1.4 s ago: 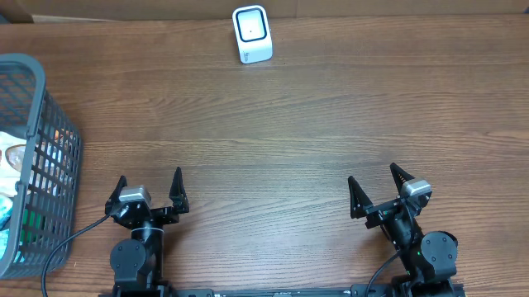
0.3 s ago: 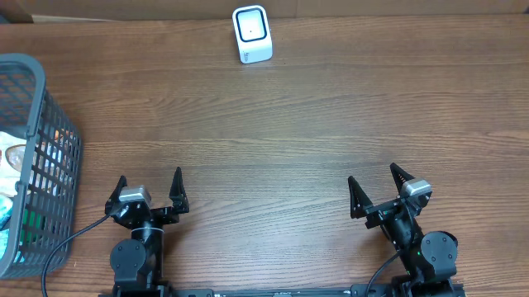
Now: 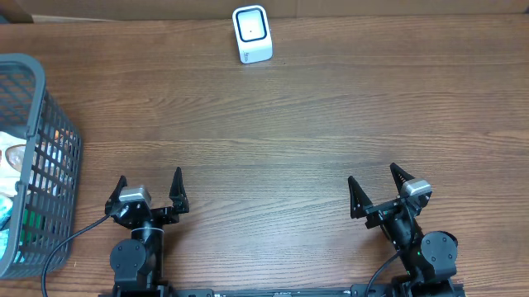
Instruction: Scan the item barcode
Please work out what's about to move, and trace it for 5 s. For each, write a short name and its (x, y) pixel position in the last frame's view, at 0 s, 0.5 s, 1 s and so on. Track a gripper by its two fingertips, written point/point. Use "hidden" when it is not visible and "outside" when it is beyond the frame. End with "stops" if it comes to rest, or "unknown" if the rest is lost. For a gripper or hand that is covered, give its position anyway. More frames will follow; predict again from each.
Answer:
robot's left gripper: (129, 177)/(172, 171) (133, 176)/(176, 171) (129, 175)/(173, 170) (118, 165)/(168, 162) (121, 139)/(174, 137) (143, 135)/(186, 133) (110, 113)/(154, 102) outside/(13, 103) outside outside (2, 242)/(18, 199)

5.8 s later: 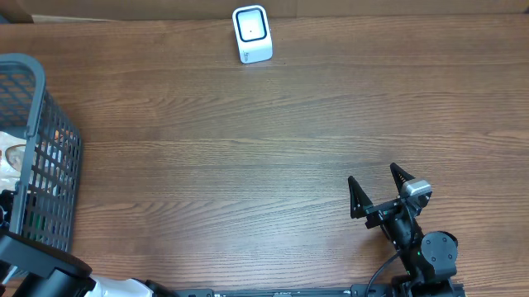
small jar with green lid: (31, 224) (31, 224) hidden hidden hidden hidden (122, 68) (145, 96) (179, 143) (185, 169) (188, 172)
robot's left gripper: (17, 253)/(34, 214) (25, 248)/(39, 213) (33, 236)/(40, 218) (34, 237)/(41, 219) outside outside (61, 88)/(78, 71) (142, 114)/(164, 105) (166, 148)/(184, 141) (174, 176)/(189, 169) (170, 183)/(201, 167)

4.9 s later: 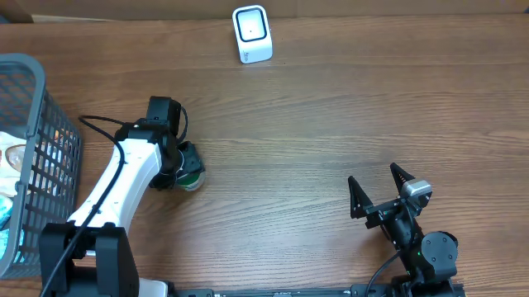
robot's left gripper: (173, 180)/(197, 169) (159, 153)/(196, 134) (54, 115)/(98, 75) outside outside outside outside outside (22, 175)/(39, 140) (35, 185)/(52, 152) (42, 175)/(50, 161)

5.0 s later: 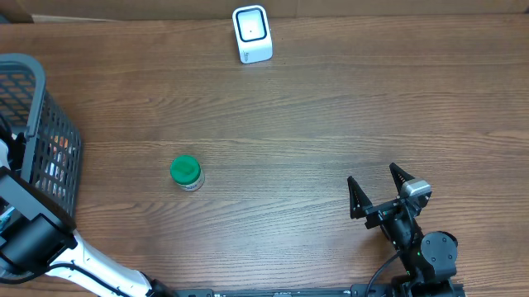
beige and brown snack pouch: (21, 163) (19, 163) (12, 161) (3, 157) (0, 92) (104, 57) (231, 107) (252, 148) (255, 157) stops
robot's left gripper: (42, 175)/(50, 161) (44, 180)/(49, 172) (26, 164)/(26, 164) outside outside (107, 59)/(108, 59) (236, 110)/(236, 110) (255, 150)/(256, 150) (244, 147)/(275, 146) (173, 96)/(209, 82) outside

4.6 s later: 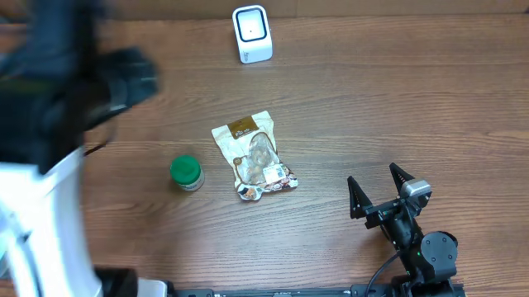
small orange packet: hidden (58, 160) (58, 160) (58, 160) (58, 161) (61, 166) (1, 136) (118, 121) (228, 114) (308, 137) (311, 149)
robot's left gripper: (108, 98)/(142, 76) outside outside (28, 172)/(40, 153) (52, 185)/(64, 166) (61, 179)/(61, 179) outside (90, 101)/(90, 101) (225, 130)/(225, 130) (298, 144)/(299, 143) (286, 153)/(307, 151)

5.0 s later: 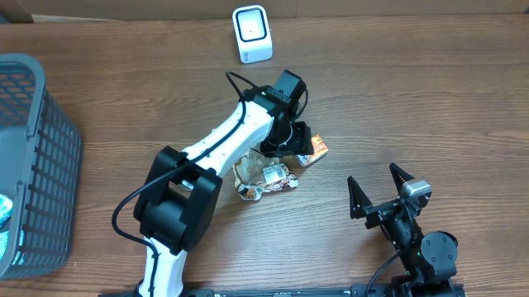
robot's left gripper: (284, 154)/(305, 151) (232, 97)/(260, 91) (51, 136)/(84, 107) outside outside outside/(2, 192) (1, 216)/(8, 207) (16, 218)/(17, 218) (2, 210)/(16, 191) outside/(14, 192) outside/(14, 195)

